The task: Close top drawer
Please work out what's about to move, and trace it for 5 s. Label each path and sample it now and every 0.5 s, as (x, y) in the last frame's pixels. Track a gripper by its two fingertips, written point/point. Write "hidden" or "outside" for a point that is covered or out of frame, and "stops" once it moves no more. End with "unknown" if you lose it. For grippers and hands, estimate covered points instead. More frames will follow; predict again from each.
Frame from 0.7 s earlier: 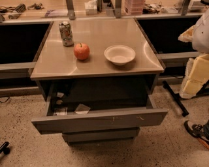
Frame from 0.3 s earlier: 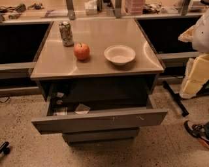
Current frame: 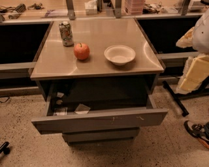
gray top drawer: (100, 106) (100, 106) (100, 106) (100, 106) (100, 106) (100, 106) (100, 106) (99, 104) (99, 100) (98, 96) (98, 92)
robot gripper with yellow padded fingers: (176, 45)/(178, 92) (165, 73)/(165, 91) (149, 95)/(149, 101) (135, 112)/(135, 115) (129, 121)/(129, 124) (127, 125)/(127, 129) (127, 122)/(127, 126) (125, 117)/(125, 121) (122, 111)/(122, 114) (120, 105)/(120, 109) (117, 100)/(117, 103)

